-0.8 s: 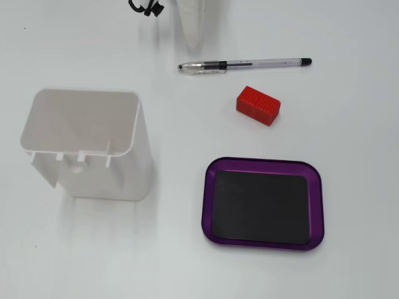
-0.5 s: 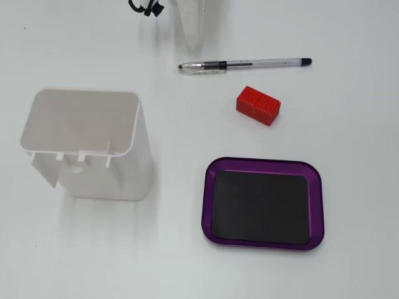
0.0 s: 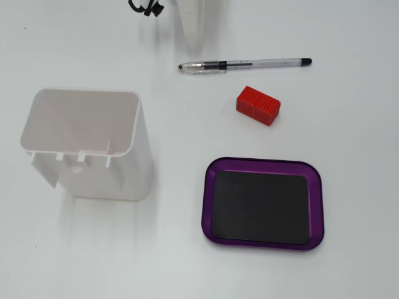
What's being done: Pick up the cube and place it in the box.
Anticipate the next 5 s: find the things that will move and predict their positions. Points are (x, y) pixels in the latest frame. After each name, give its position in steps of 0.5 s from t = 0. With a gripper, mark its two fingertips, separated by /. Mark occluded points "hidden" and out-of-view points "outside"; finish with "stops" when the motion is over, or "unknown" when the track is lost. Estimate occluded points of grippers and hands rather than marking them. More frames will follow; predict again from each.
red block: (258, 106) (258, 106) (258, 106) (258, 106) (258, 106) (258, 106) (258, 106) (258, 106) (264, 97) (285, 89) (290, 159)
white robot gripper: (193, 48)/(195, 44) (194, 48)/(196, 44) (190, 36)/(193, 31) (214, 58)/(222, 42) (239, 92)/(254, 64) (236, 114)/(257, 80) (230, 119)/(251, 80) (238, 124)/(255, 87) (262, 116)/(267, 89) (296, 102)/(287, 83) (304, 169)/(292, 151)

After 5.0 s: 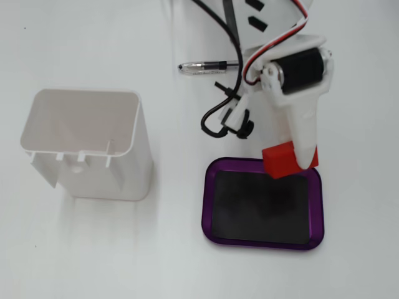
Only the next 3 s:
red block: (290, 159) (293, 176) (290, 189) (287, 202) (285, 209) stops
white robot gripper: (304, 169)/(292, 151) (307, 186)/(294, 168) outside outside outside (196, 54)/(196, 47) (195, 49)/(196, 44)

